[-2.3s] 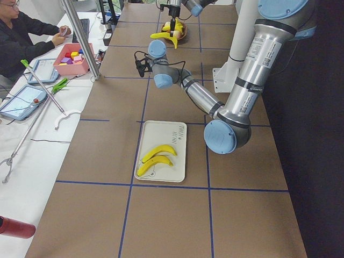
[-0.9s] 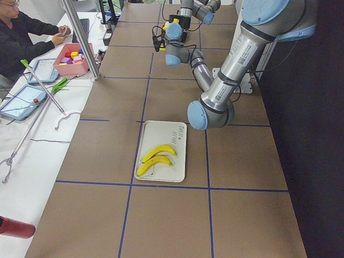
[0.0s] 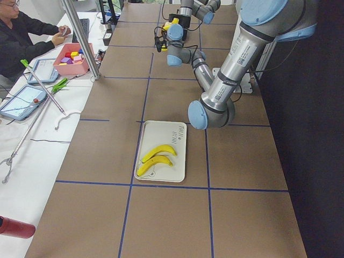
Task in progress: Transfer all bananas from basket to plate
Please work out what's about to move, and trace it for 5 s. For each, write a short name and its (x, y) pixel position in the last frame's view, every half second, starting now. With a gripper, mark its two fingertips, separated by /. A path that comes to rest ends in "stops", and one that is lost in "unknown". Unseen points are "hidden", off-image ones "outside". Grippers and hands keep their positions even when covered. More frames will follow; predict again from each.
yellow banana: (174, 49) (167, 72) (160, 94) (159, 115) (159, 134) (160, 140) stops
robot's left gripper: (170, 51)/(169, 46) (162, 58)/(161, 53) (153, 96)/(152, 92) (153, 128)/(152, 123) (154, 137)/(152, 129) (155, 127)/(153, 115) (153, 108)/(150, 96) (154, 98)/(150, 86) (156, 96)/(152, 85) stops
robot's right gripper: (182, 48)/(180, 48) (184, 38)/(181, 39) (179, 29)/(178, 27) (176, 29)/(176, 26) (175, 28)/(174, 24) (172, 21)/(171, 16) (174, 15)/(174, 10) (172, 18)/(174, 15) (174, 25)/(176, 21) (176, 28)/(178, 24) (177, 29)/(178, 25)

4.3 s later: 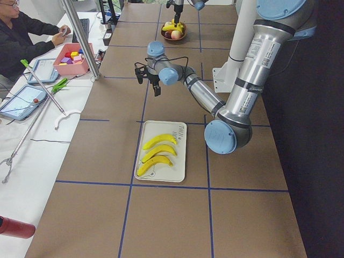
yellow banana: (173, 28) (173, 28) (173, 28) (172, 27) (171, 17) (164, 10) (162, 18) (163, 36) (166, 47) (170, 52) (169, 53)
robot's left gripper: (156, 96)/(152, 84) (156, 95)/(152, 83) (157, 95)/(152, 83) (157, 95)/(153, 83) (157, 95)/(153, 83) (157, 95)/(153, 83) (157, 94)/(153, 82) (160, 86)/(157, 74) (165, 71)/(160, 58) (166, 58)/(160, 46) (164, 57)/(158, 45)
robot's right gripper: (176, 27)/(178, 23) (177, 28)/(178, 24) (177, 29)/(178, 26) (177, 28)/(178, 27) (175, 17)/(176, 16) (171, 5)/(171, 3) (163, 18)/(163, 17) (167, 39)/(166, 38) (175, 52)/(174, 52) (177, 54)/(176, 54) (177, 53)/(176, 54)

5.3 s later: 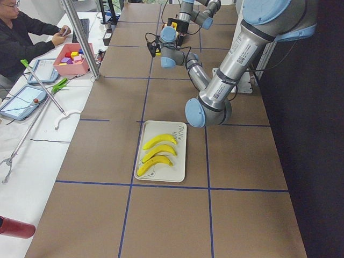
yellow banana: (169, 54) (166, 63) (164, 72) (162, 82) (159, 100) (157, 119) (157, 124) (158, 127) stops
robot's left gripper: (164, 57)/(159, 46) (162, 55)/(160, 50) (161, 56)/(159, 51) (154, 81)/(152, 76) (148, 116)/(147, 111) (148, 127)/(146, 122) (149, 127)/(148, 122) (153, 130)/(150, 119) (152, 128)/(149, 115) (143, 149)/(145, 134) (143, 186)/(146, 167)
robot's right gripper: (177, 53)/(176, 53) (177, 53)/(176, 53) (178, 49)/(176, 50) (172, 39)/(172, 38) (169, 32)/(168, 29) (170, 30)/(168, 27) (169, 30)/(168, 26) (169, 28)/(168, 24) (165, 18)/(164, 13) (164, 1)/outside outside

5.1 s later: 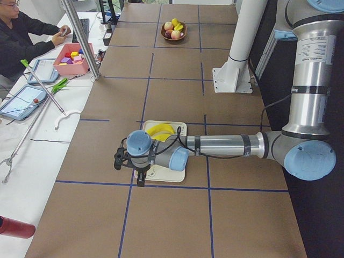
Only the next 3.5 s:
robot's left gripper: (143, 191)/(146, 171) (145, 196)/(148, 176) (150, 198)/(153, 177) (154, 192)/(157, 172) (153, 191)/(156, 170) (151, 189)/(153, 169) stops

